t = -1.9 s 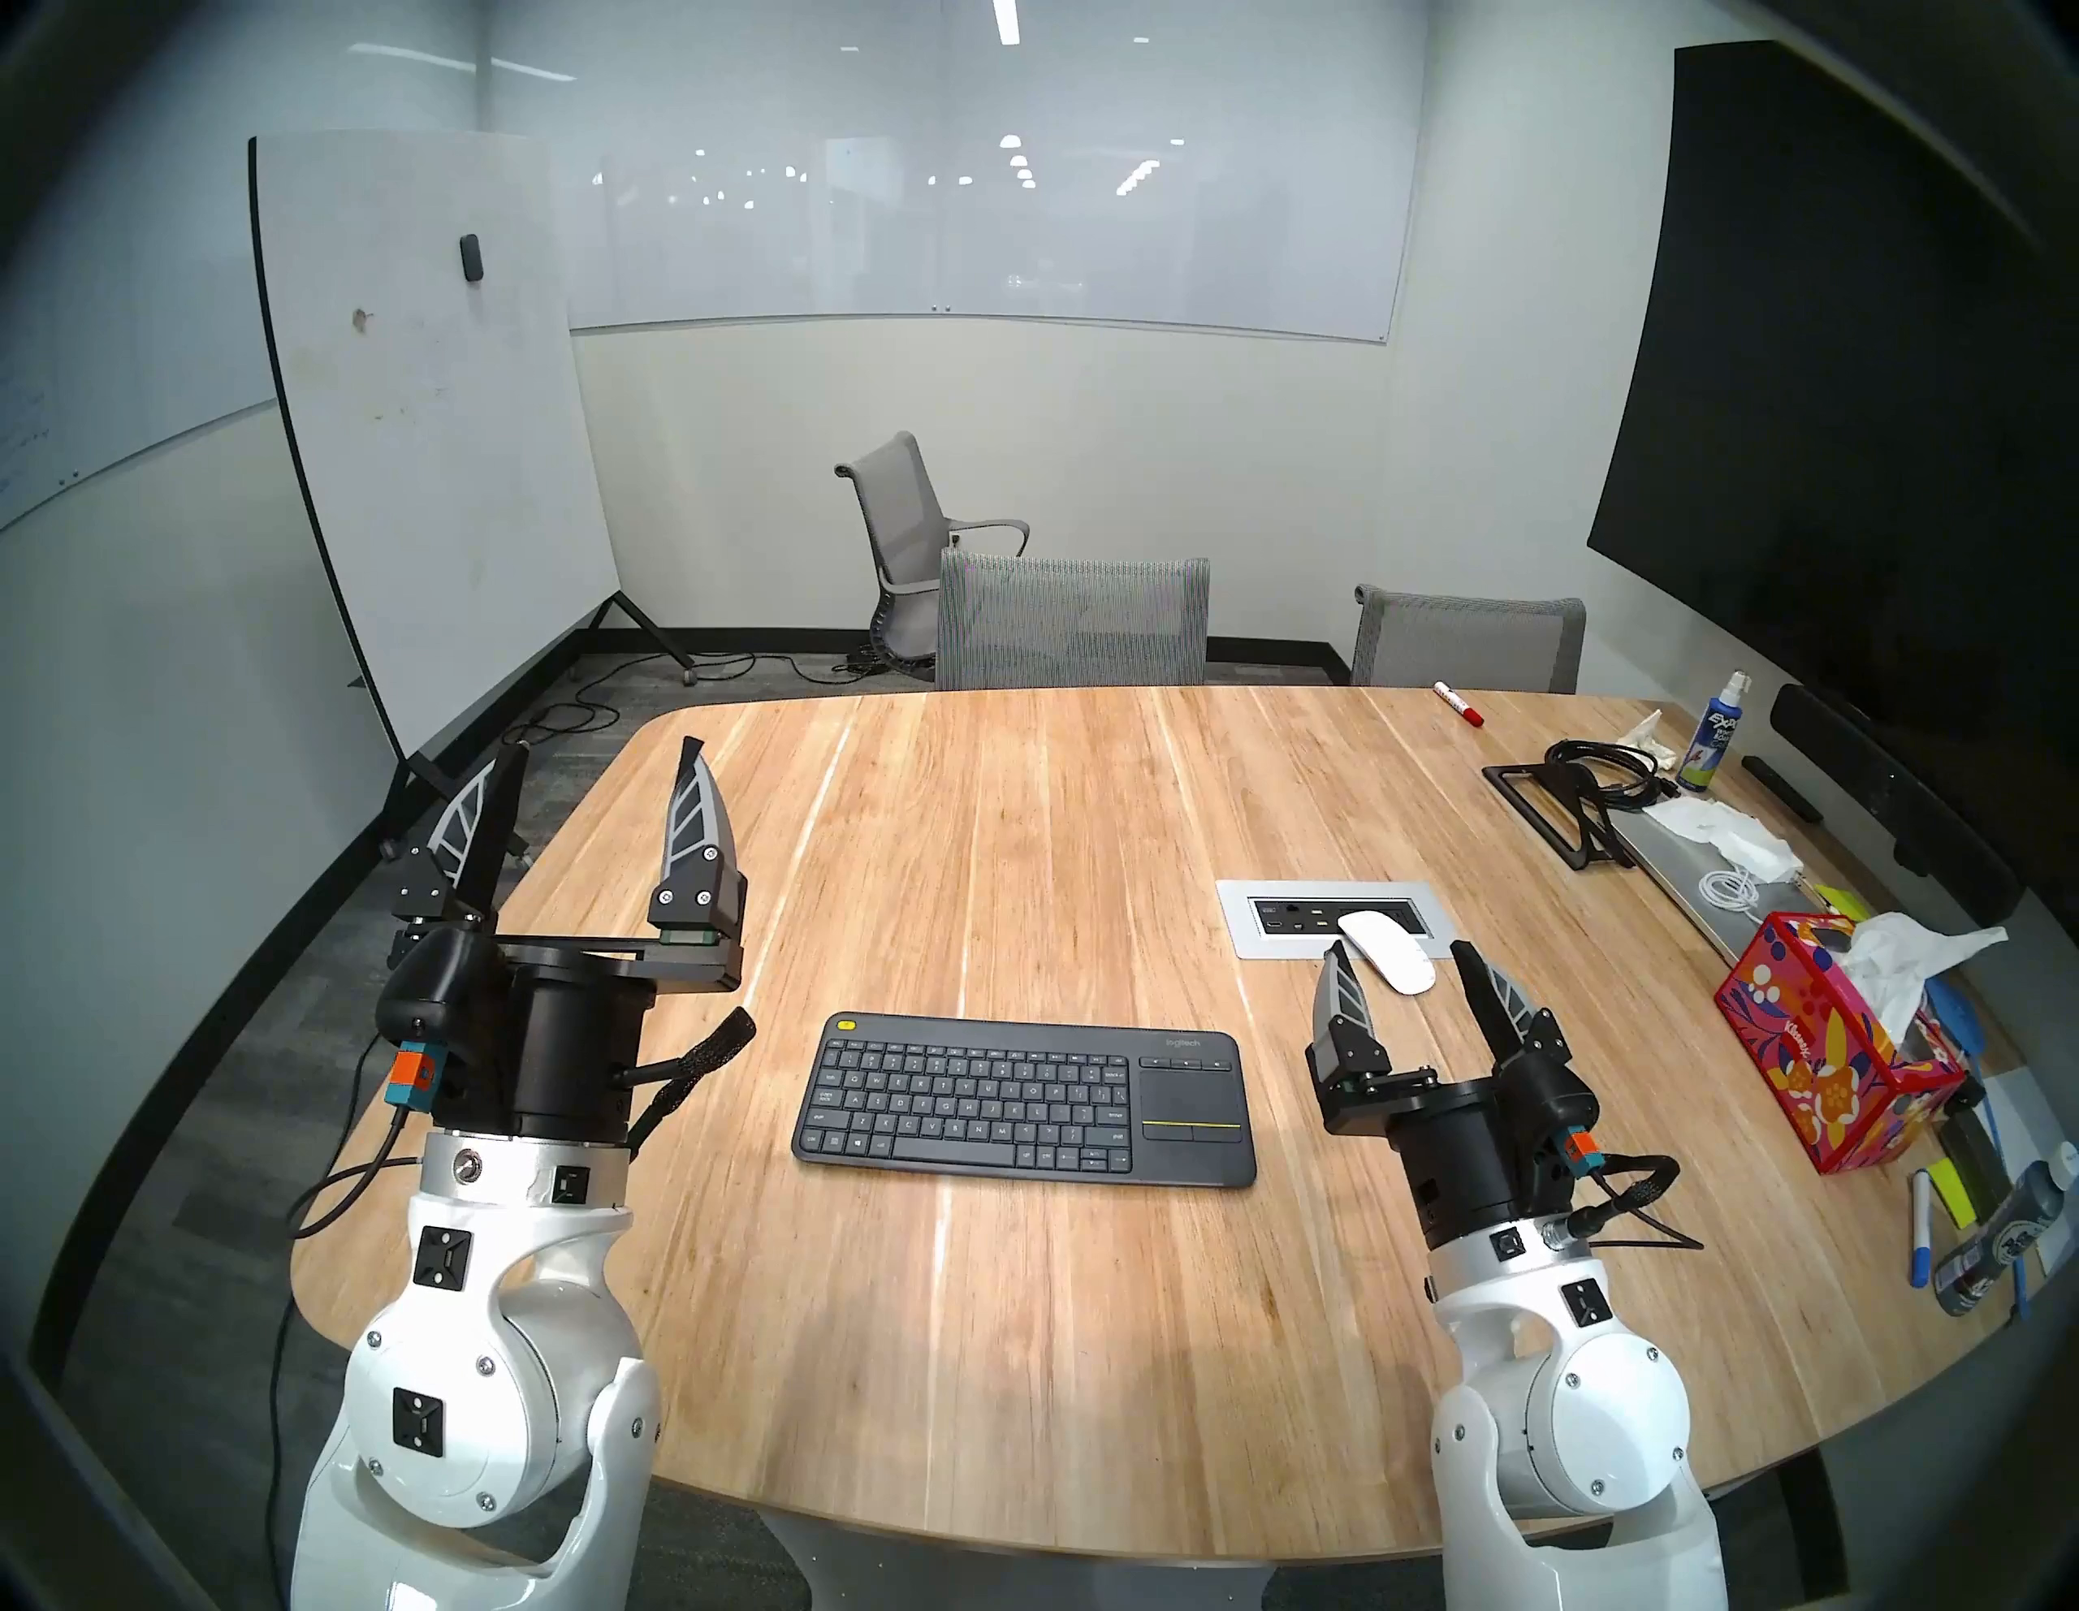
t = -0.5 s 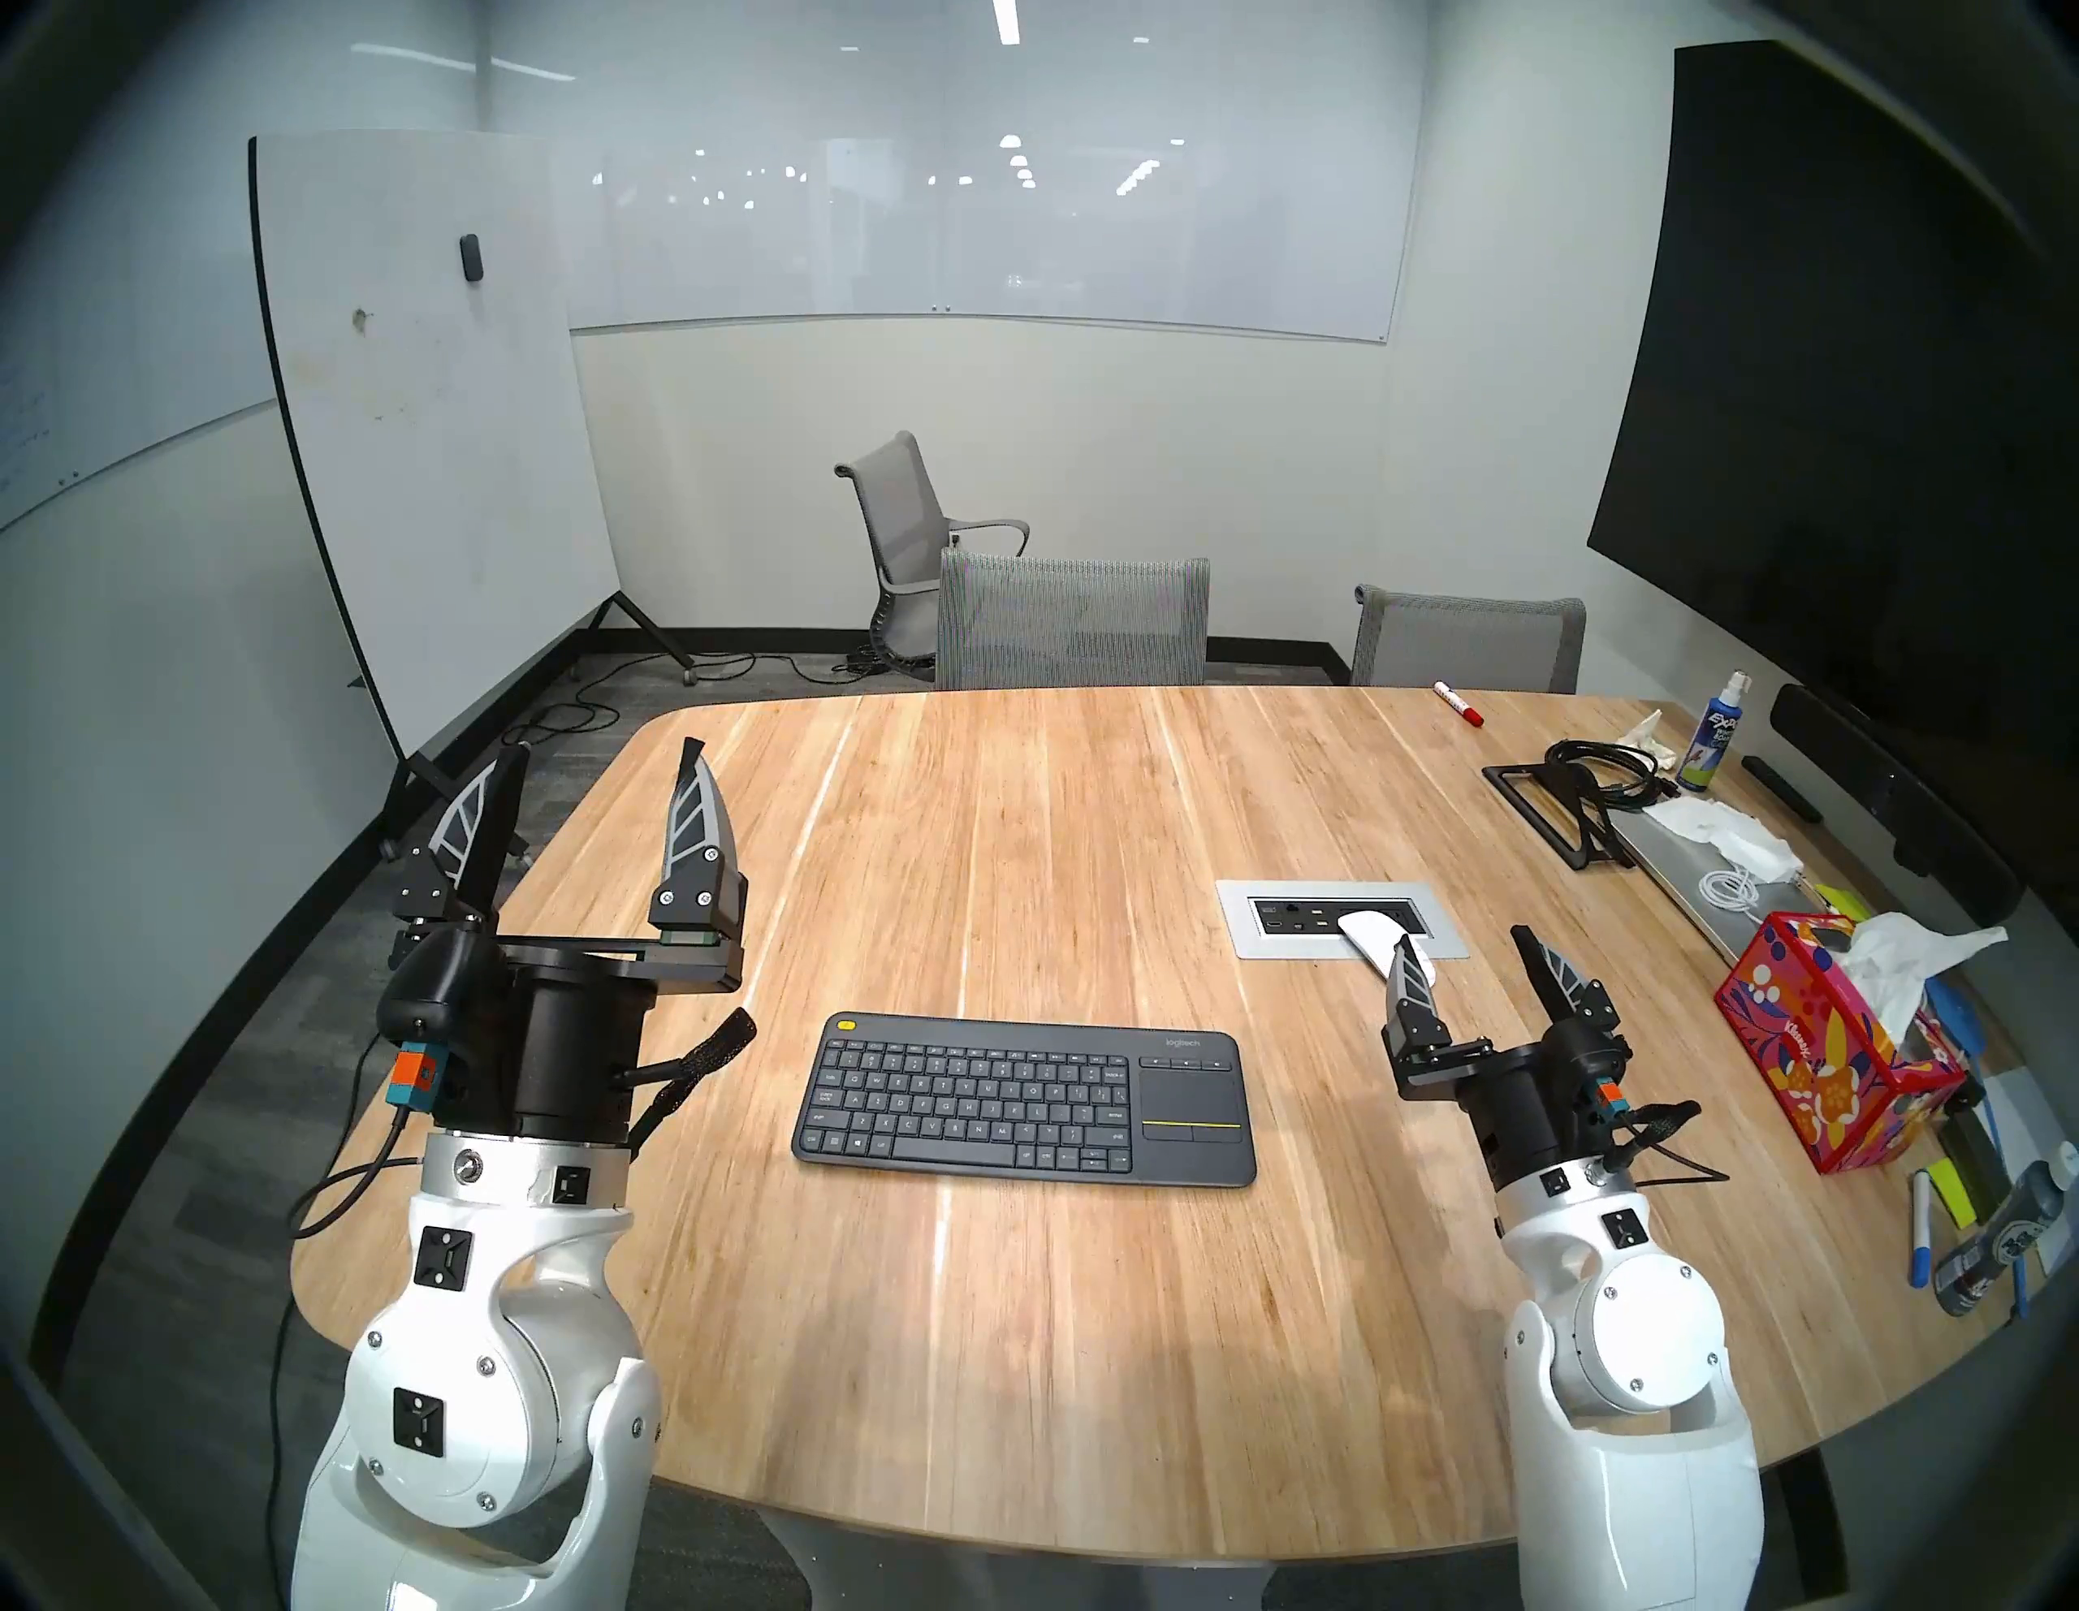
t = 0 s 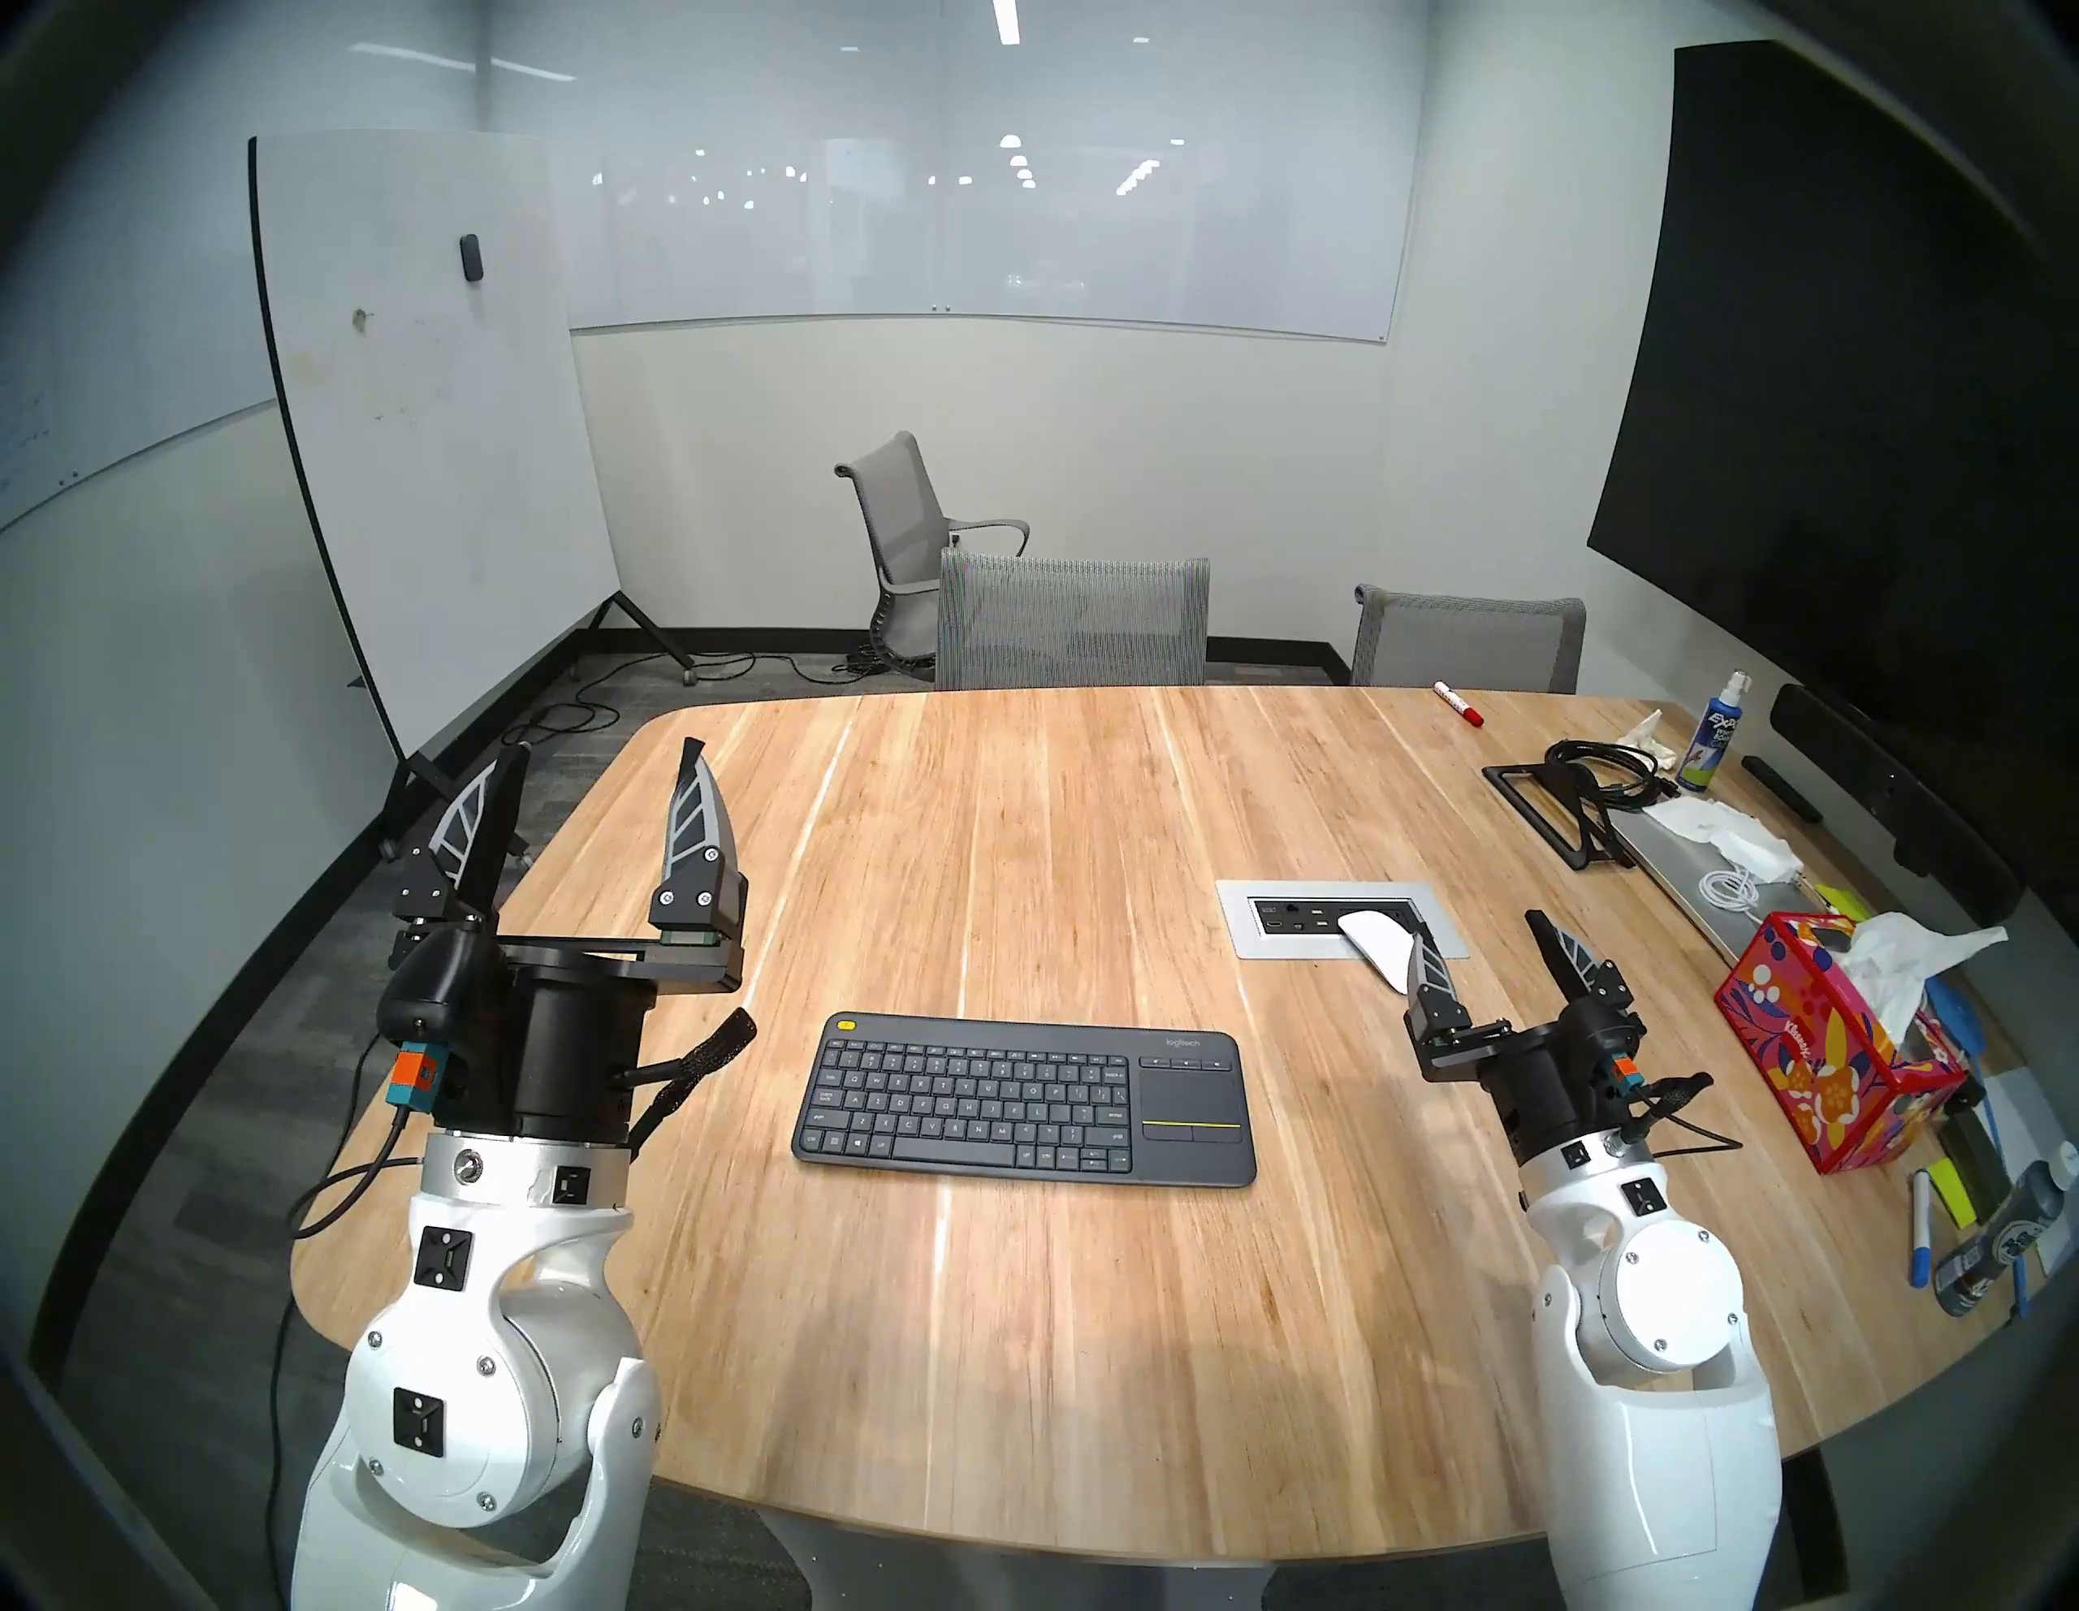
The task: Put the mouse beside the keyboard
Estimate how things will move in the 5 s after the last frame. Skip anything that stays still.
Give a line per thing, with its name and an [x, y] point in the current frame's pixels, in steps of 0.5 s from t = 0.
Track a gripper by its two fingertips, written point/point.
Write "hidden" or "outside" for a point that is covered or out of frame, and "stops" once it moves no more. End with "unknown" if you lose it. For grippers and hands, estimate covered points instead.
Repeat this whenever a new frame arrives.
robot's right gripper: [1519, 913]/[1416, 925] [1469, 923]/[1363, 937] [1492, 948]/[1390, 963] [1528, 955]/[1433, 972] [1544, 960]/[1457, 981] [1528, 947]/[1448, 964] [1501, 932]/[1425, 947] [1496, 936]/[1423, 950] [1484, 930]/[1413, 946] [1459, 938]/[1393, 958] [1439, 939]/[1378, 964]

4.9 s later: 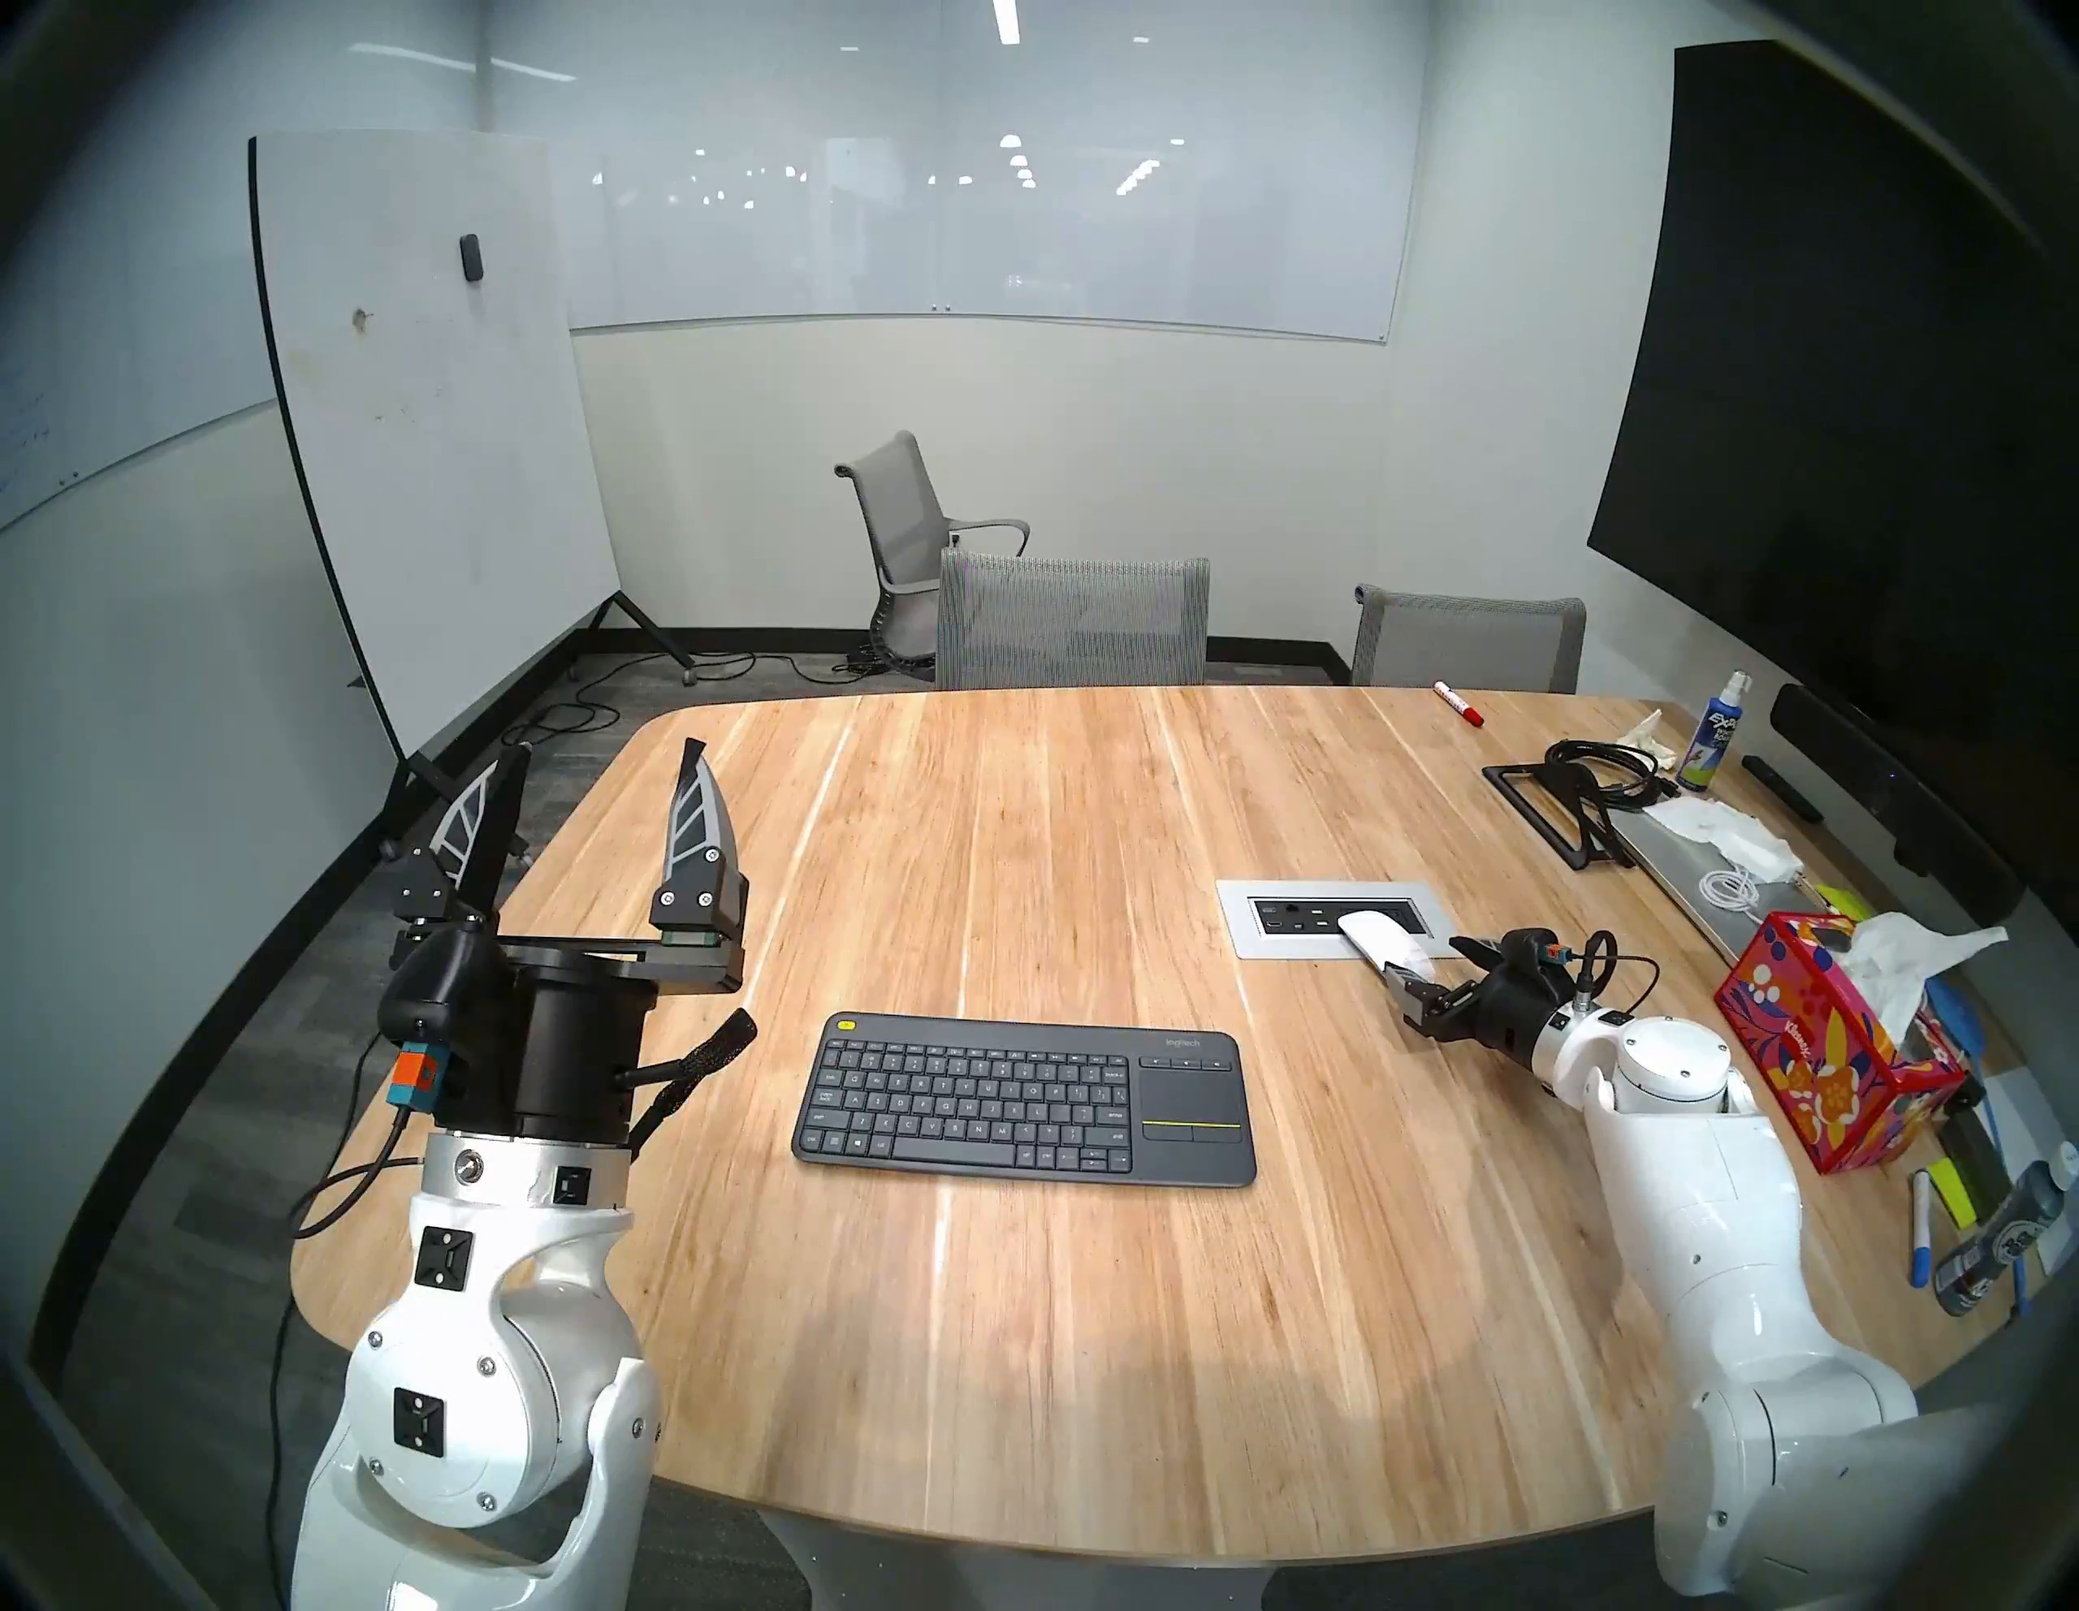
white computer mouse: [1387, 952] [1387, 952] [1387, 952] [1387, 948] [1383, 942] [1355, 927] [1288, 912] [1228, 933] [1189, 947] [1199, 924] [1231, 914]
robot's right gripper: [1446, 941]/[1383, 965] [1426, 936]/[1366, 962] [1422, 944]/[1361, 968] [1413, 939]/[1354, 962] [1404, 936]/[1346, 958] [1370, 928]/[1340, 941] [1280, 896]/[1252, 914] [1228, 942]/[1199, 959] [1181, 942]/[1152, 962] [1197, 905]/[1164, 924] [1235, 903]/[1197, 920]

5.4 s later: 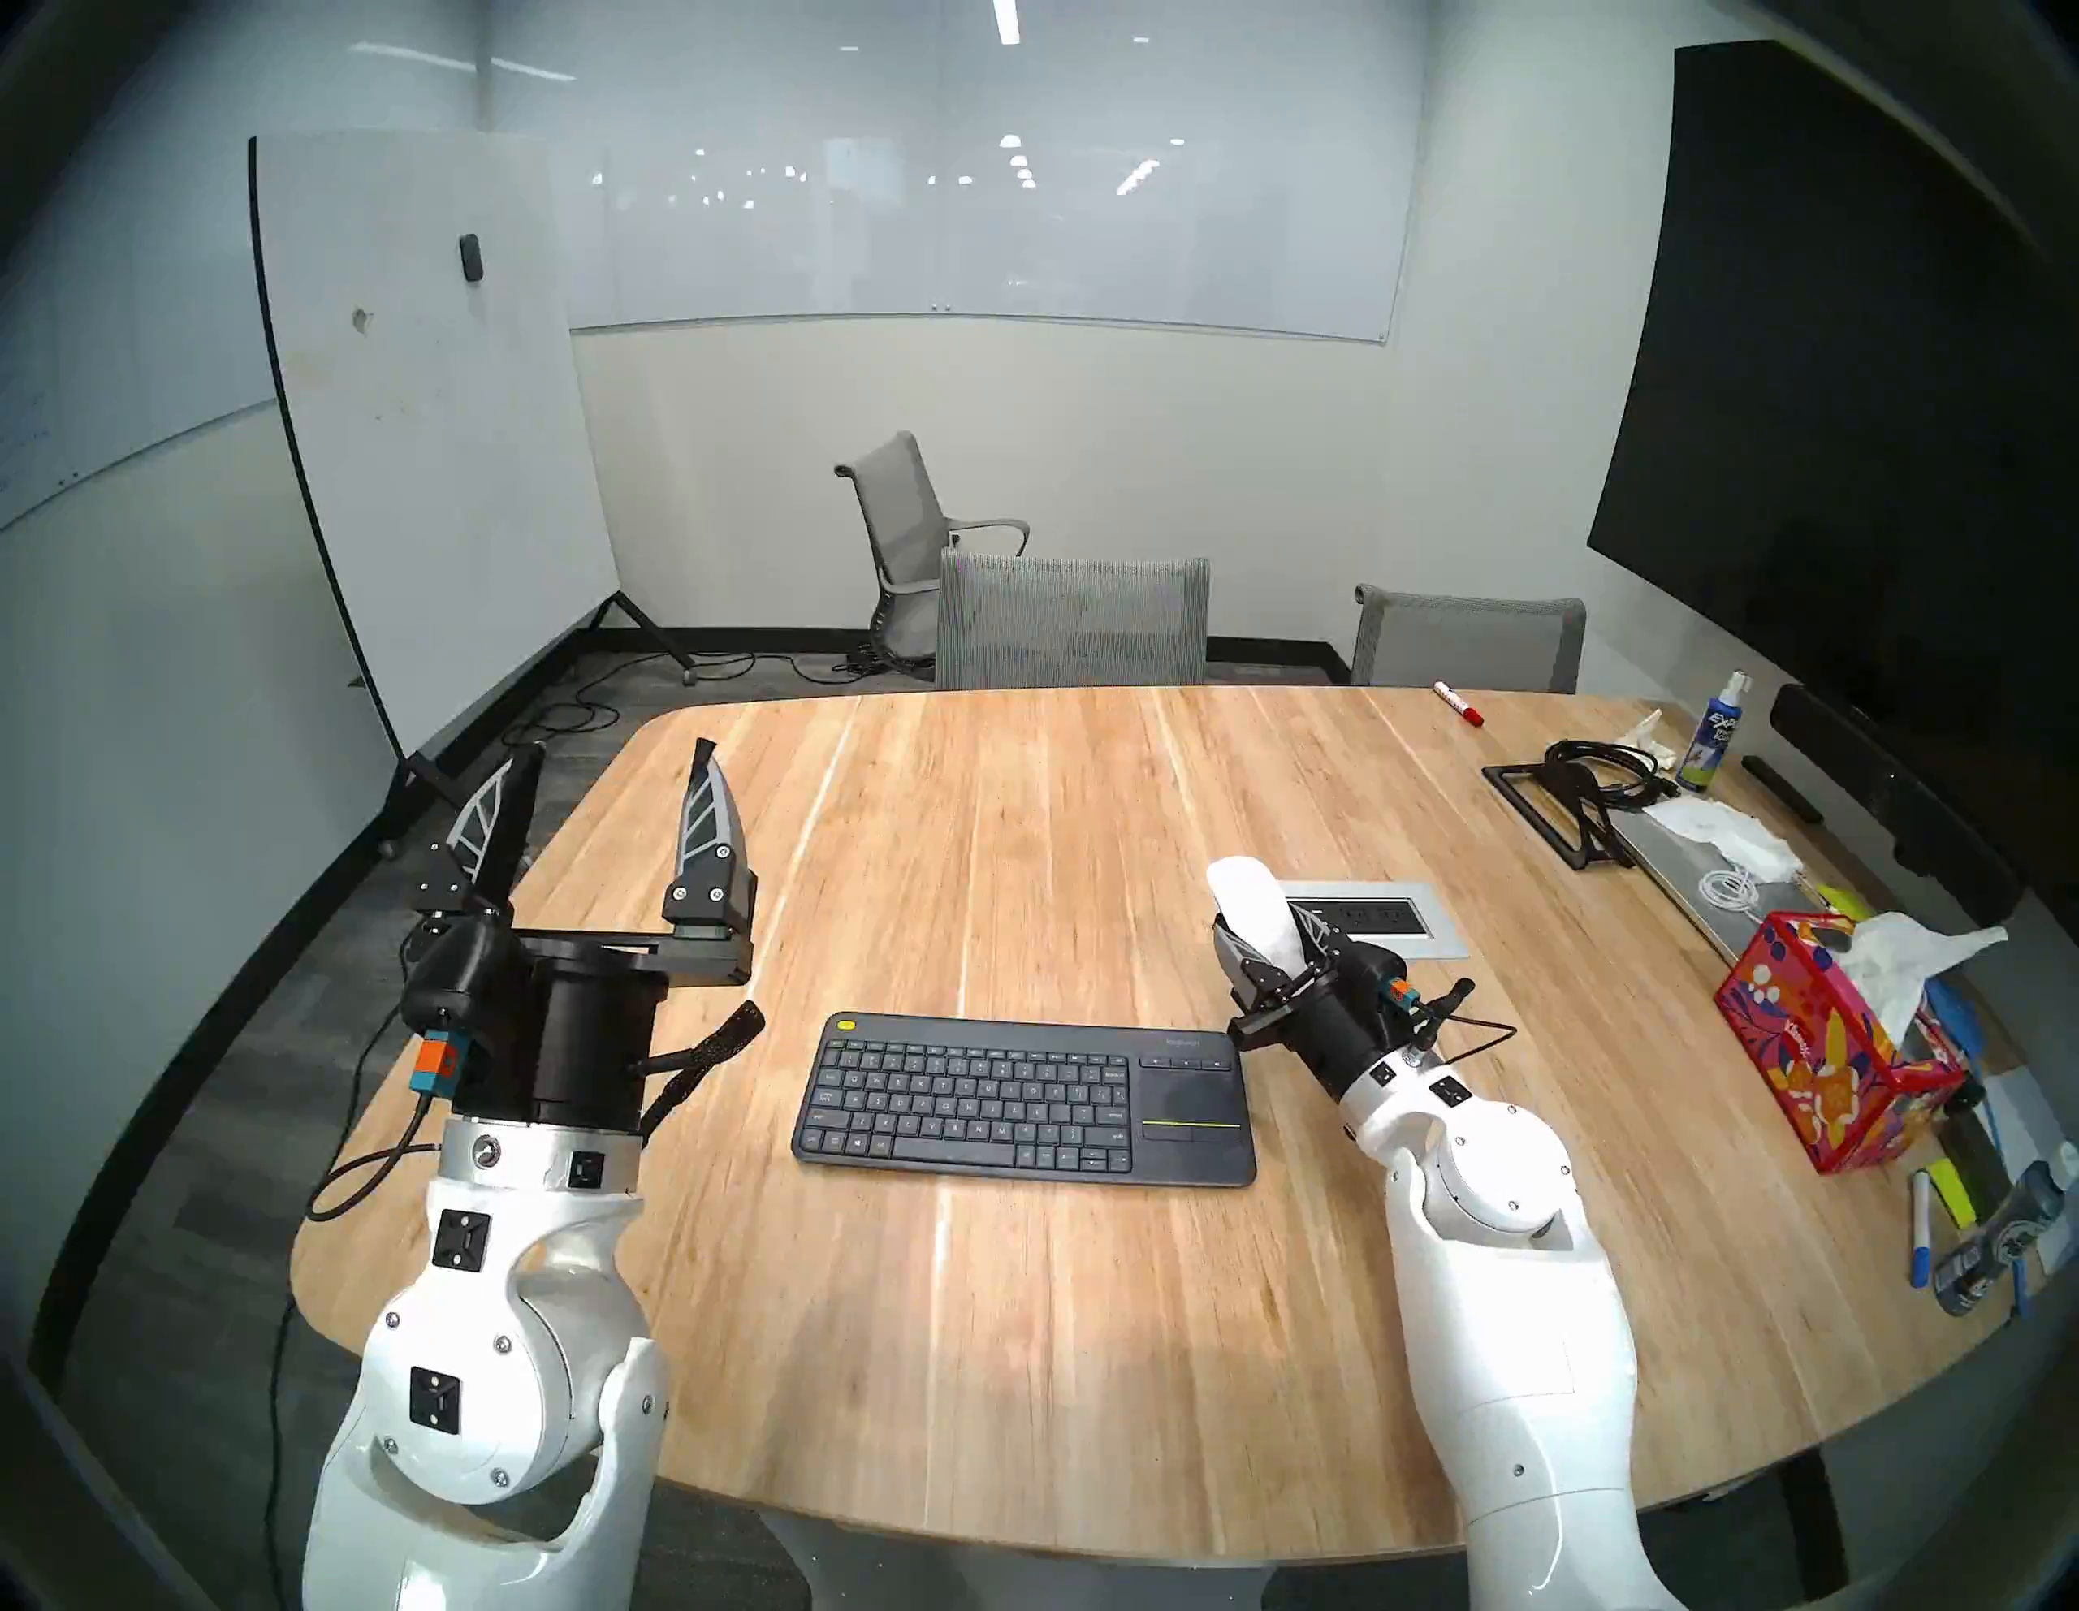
white computer mouse: [1257, 916] [1312, 922] [1332, 942] [1364, 987] [1375, 1022] [1379, 1042] [1374, 1039] [1348, 1033] [1344, 1031] [1338, 1043] [1346, 1055]
robot's right gripper: [1260, 903]/[1219, 917] [1317, 910]/[1271, 919] [1343, 937]/[1293, 939] [1375, 986]/[1323, 983] [1400, 1046]/[1346, 1045] [1397, 1045]/[1344, 1046] [1385, 1044]/[1333, 1045] [1360, 1037]/[1309, 1039] [1357, 1031]/[1307, 1035] [1348, 1041]/[1298, 1047] [1360, 1054]/[1311, 1057]

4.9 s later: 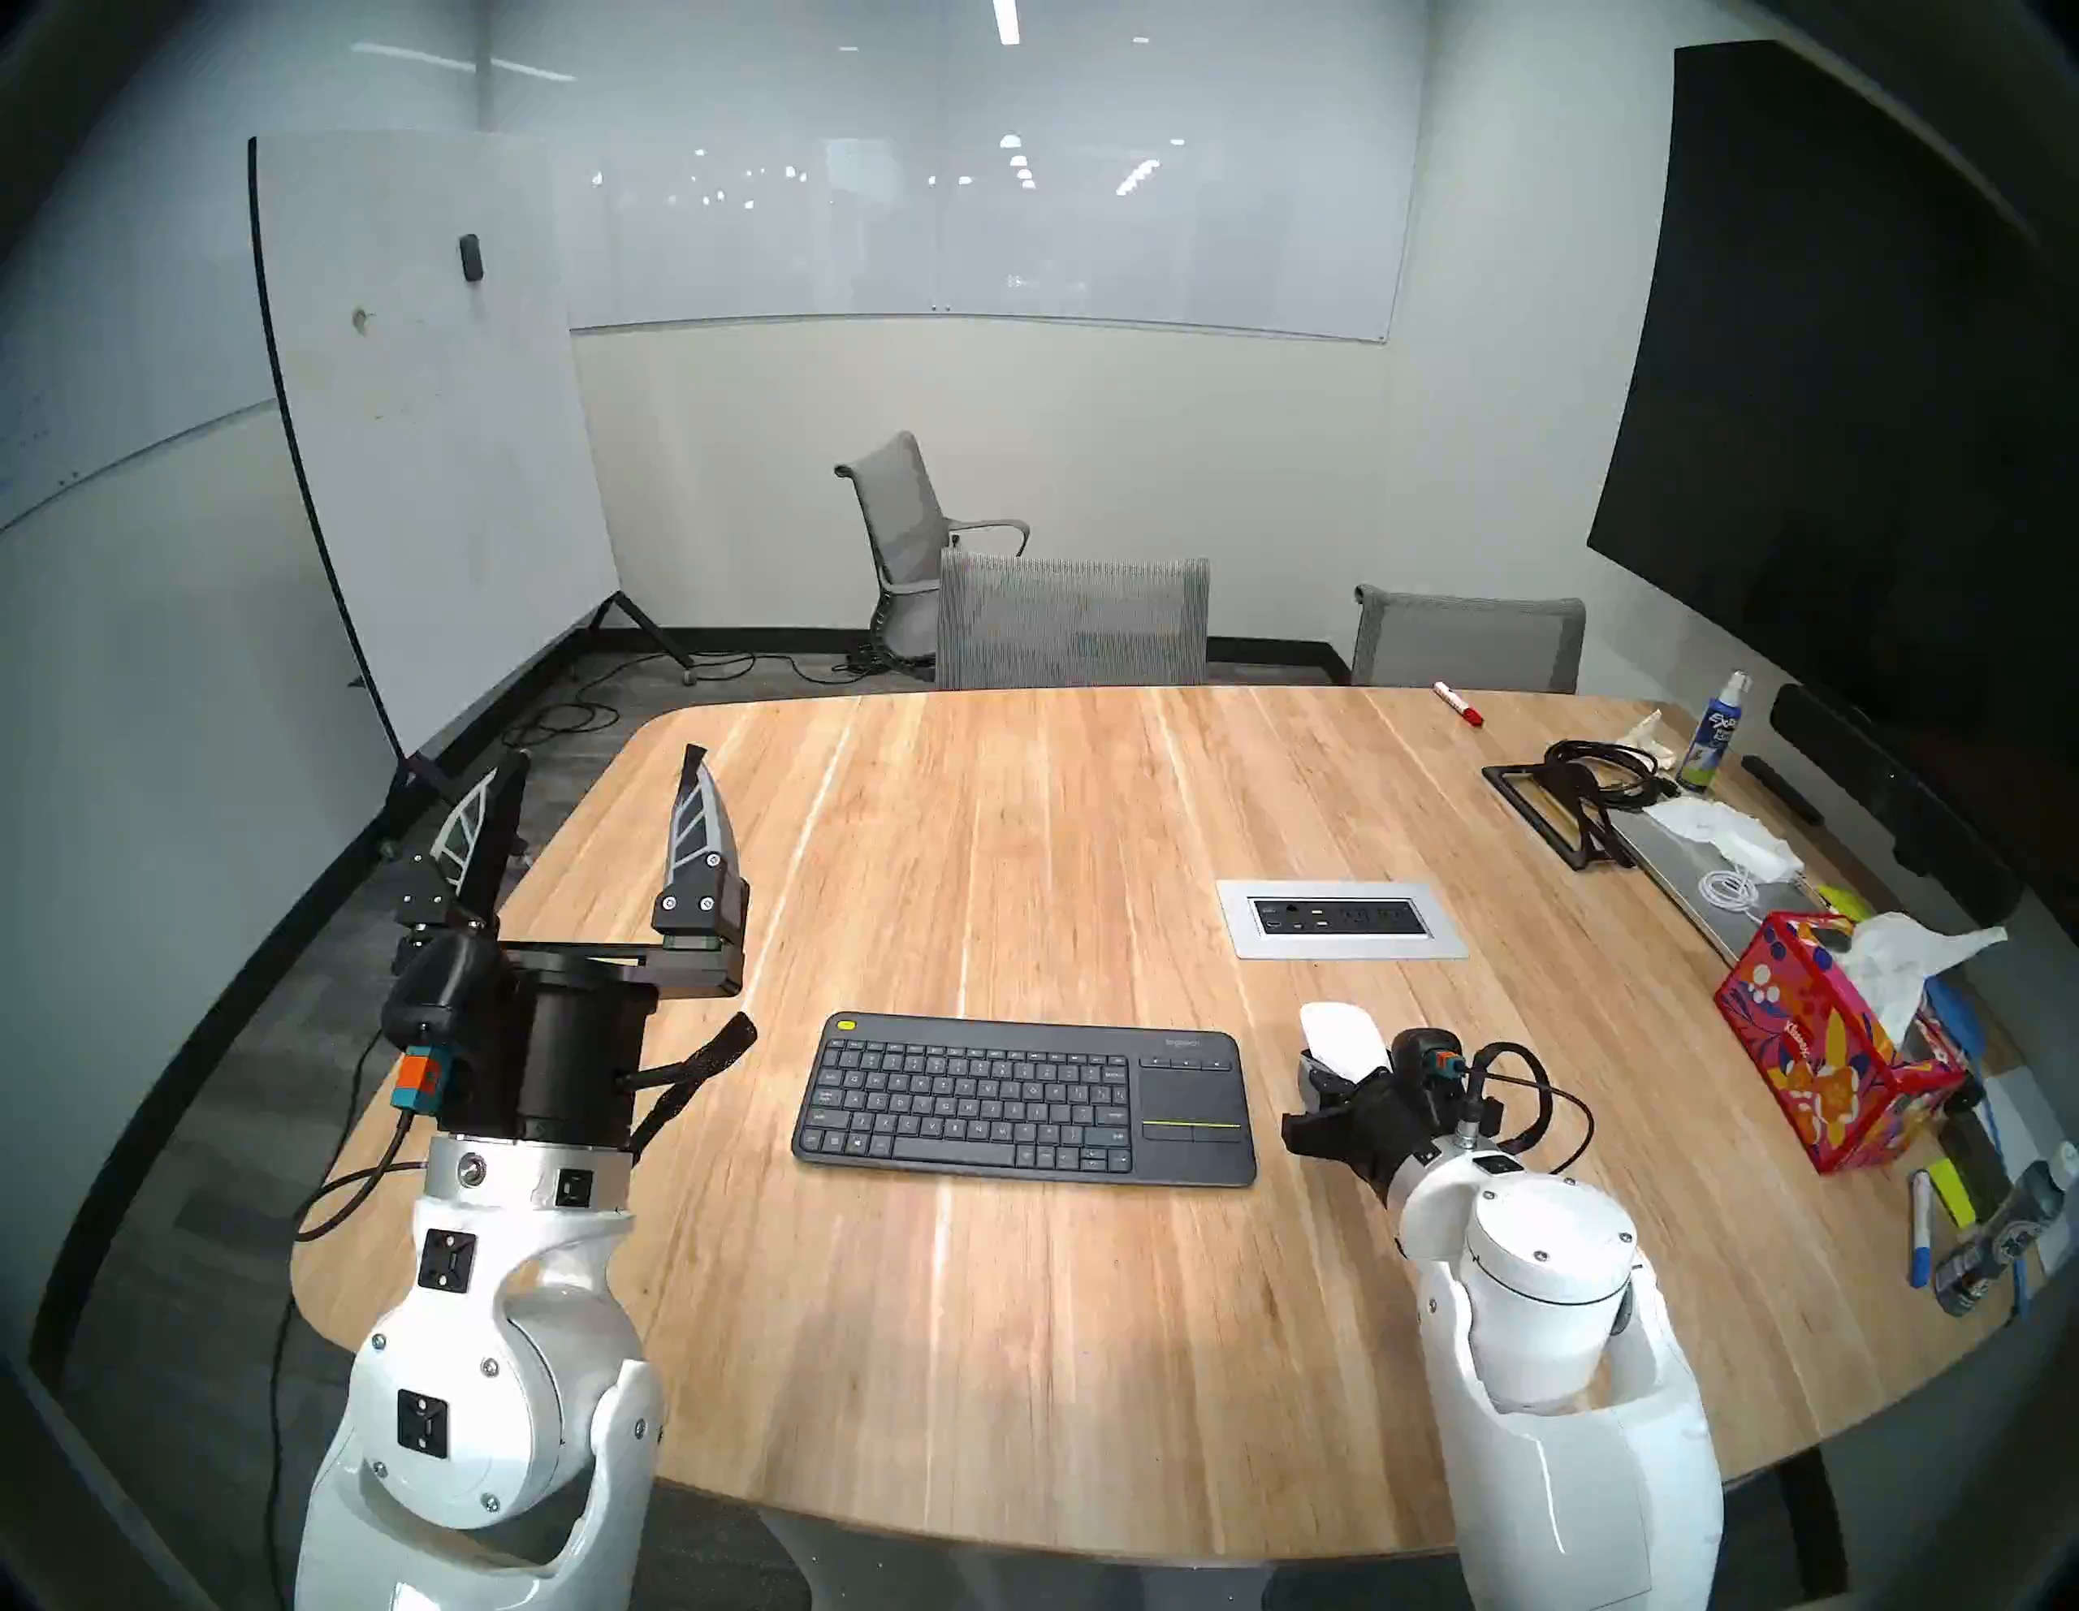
white computer mouse: [1348, 1052] [1338, 1065] [1335, 1082] [1333, 1092] [1332, 1101] stops
robot's right gripper: [1359, 1053]/[1310, 1056] [1349, 1066]/[1301, 1069] [1344, 1081]/[1296, 1085] [1345, 1095]/[1298, 1099] [1341, 1101]/[1295, 1104] [1340, 1102]/[1294, 1104] [1336, 1099]/[1291, 1102] [1337, 1097]/[1292, 1100] [1349, 1092]/[1279, 1095] [1358, 1086]/[1272, 1090] [1364, 1057]/[1273, 1065]

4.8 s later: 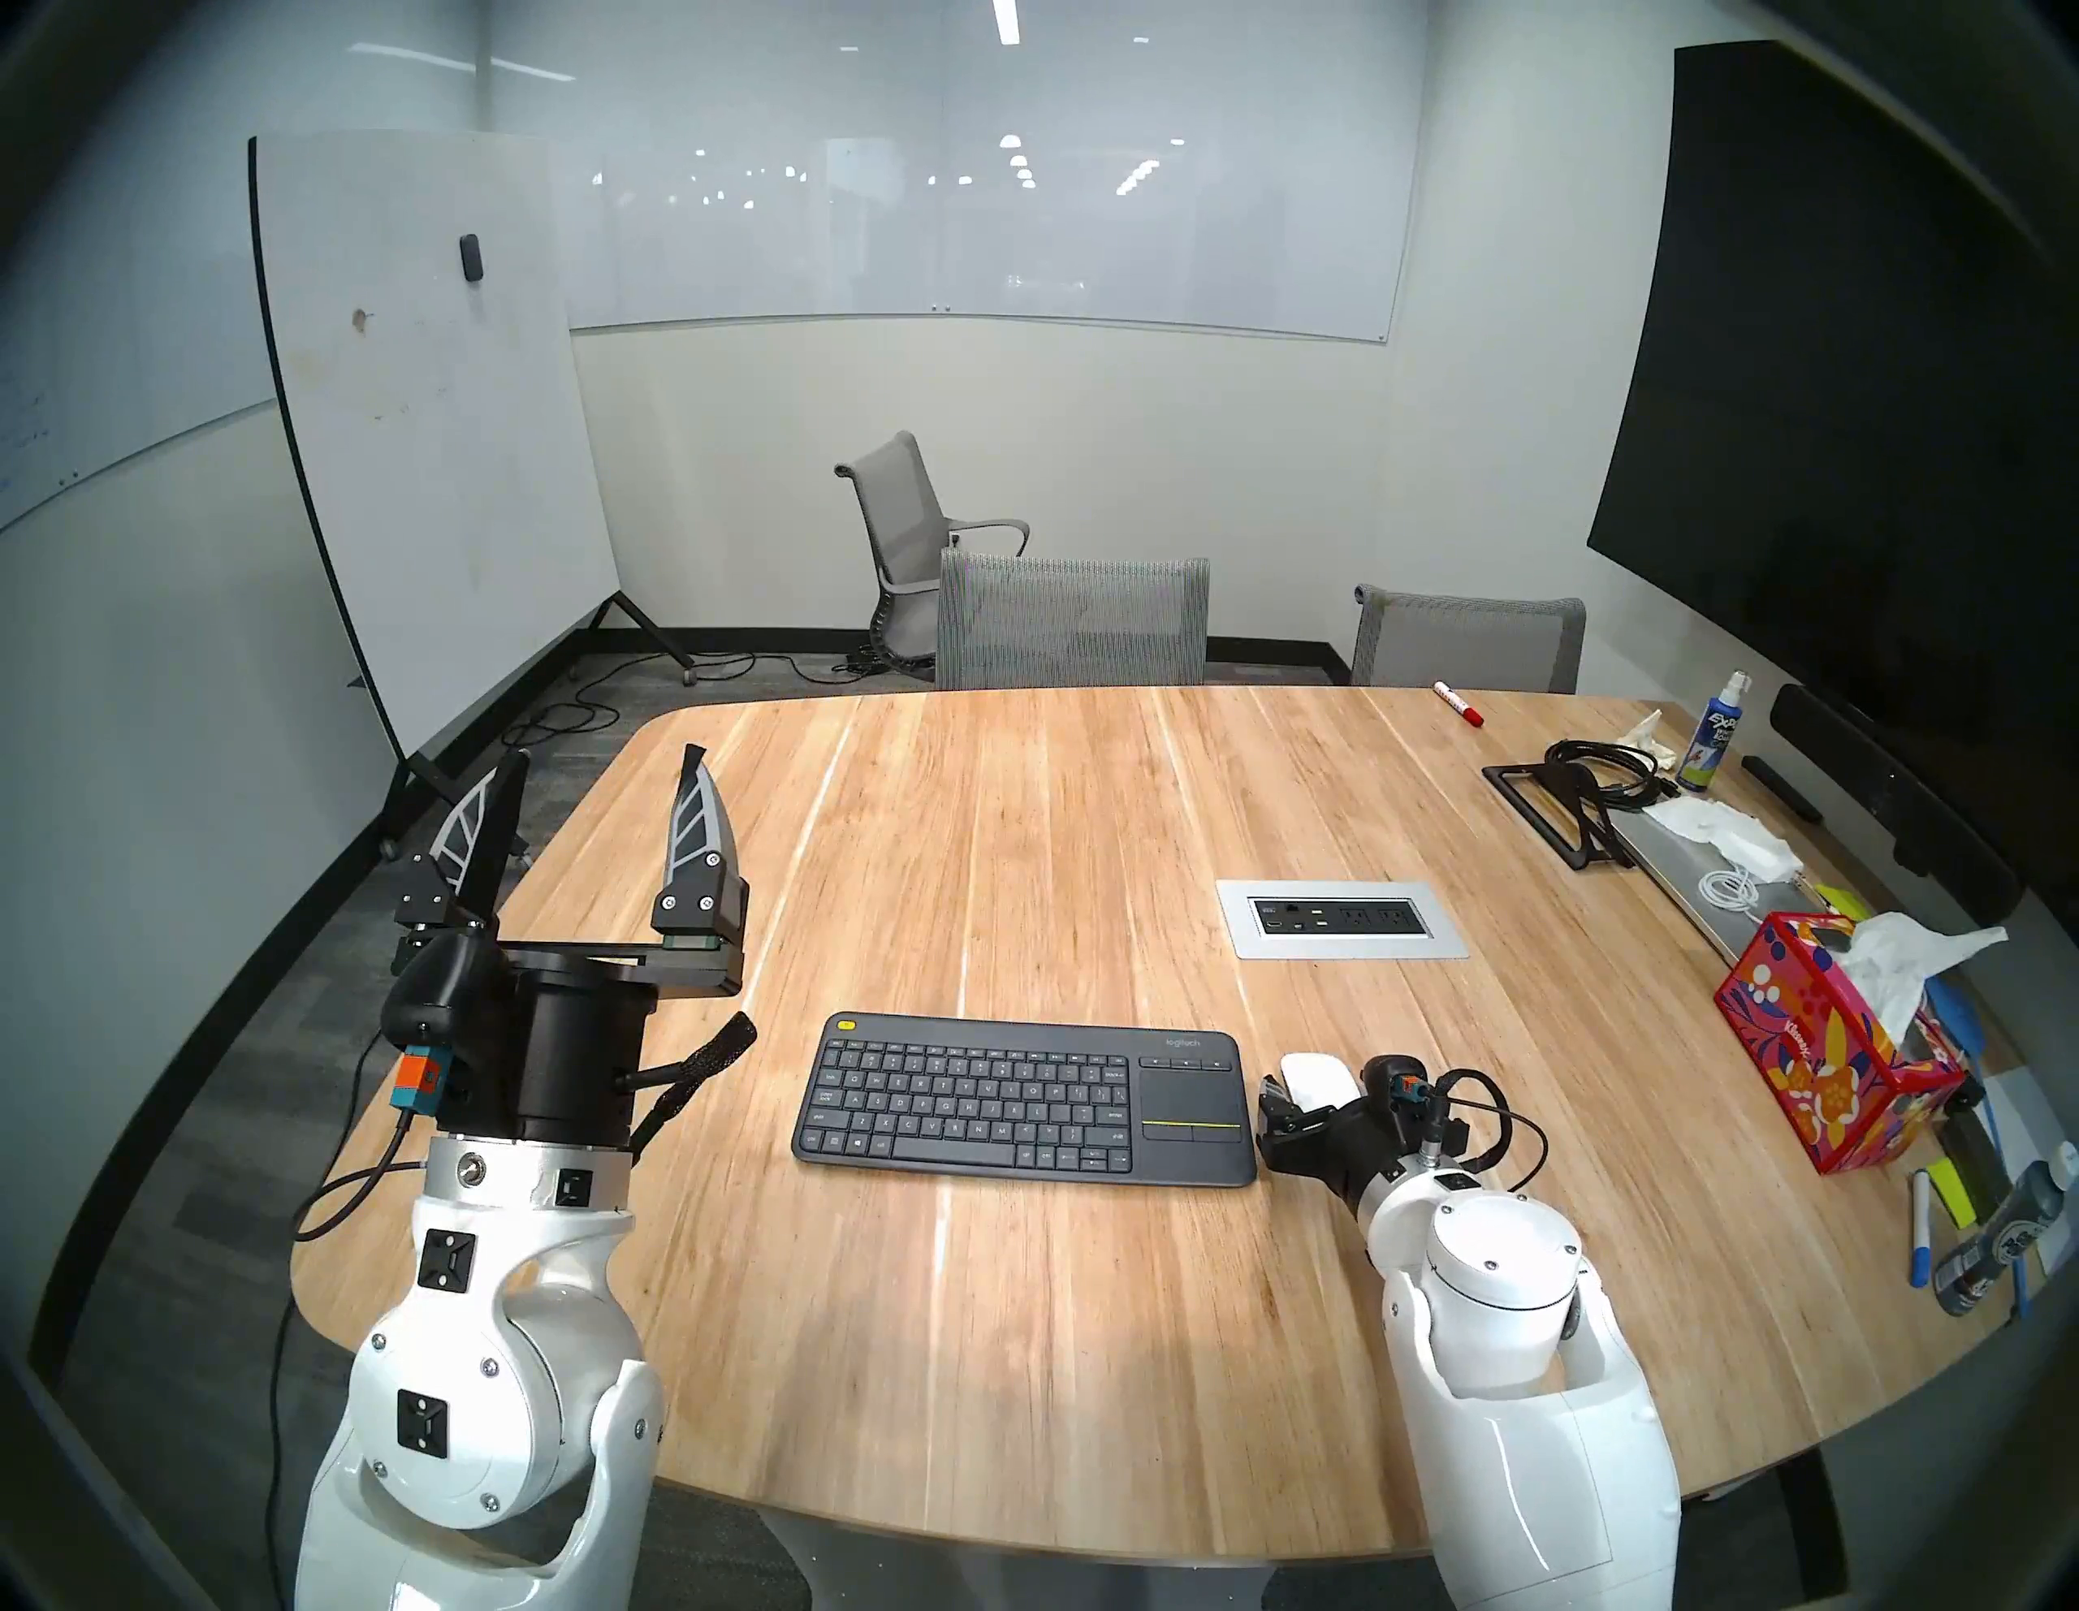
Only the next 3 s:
robot's right gripper: [1355, 1074]/[1268, 1080] [1379, 1038]/[1285, 1047] [1361, 1043]/[1262, 1055] [1362, 1047]/[1263, 1065] [1306, 1054]/[1202, 1078] [1351, 1048]/[1242, 1075] [1377, 1032]/[1266, 1054]

